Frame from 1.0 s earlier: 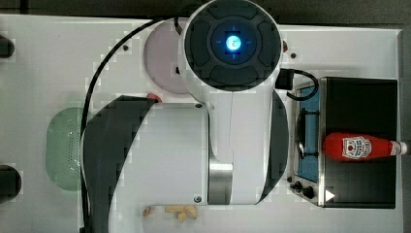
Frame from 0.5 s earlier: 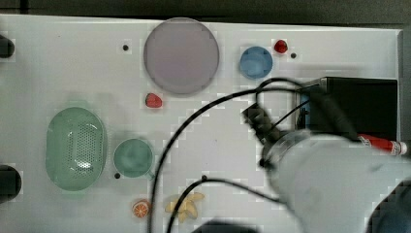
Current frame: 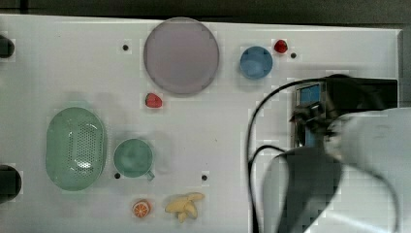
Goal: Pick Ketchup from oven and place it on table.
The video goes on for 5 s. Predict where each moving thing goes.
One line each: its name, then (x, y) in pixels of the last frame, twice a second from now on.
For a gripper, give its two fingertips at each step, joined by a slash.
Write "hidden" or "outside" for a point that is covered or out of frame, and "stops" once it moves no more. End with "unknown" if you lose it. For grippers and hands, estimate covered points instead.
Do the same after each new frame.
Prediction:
red ketchup bottle: hidden (363, 147) (363, 147) hidden (363, 119) (261, 66) (199, 99) (230, 119) (228, 123) hidden (228, 124)
gripper: (324, 158)/(306, 119) (396, 180)/(393, 141) (363, 162)/(363, 129) (357, 152)/(357, 127) (366, 142)/(362, 115) (231, 82)/(213, 59) (197, 124)/(180, 109) (227, 130)/(215, 114) (227, 142)/(211, 122) (224, 114)/(206, 85) (246, 121)/(220, 82)

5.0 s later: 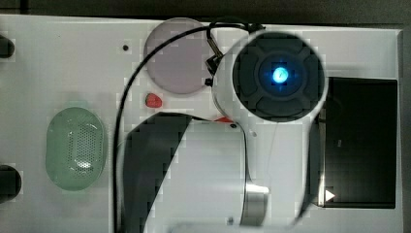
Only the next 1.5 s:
gripper: (246, 117)/(220, 78) (246, 130)/(220, 92) (243, 134)/(219, 98) (254, 134)/(229, 94)

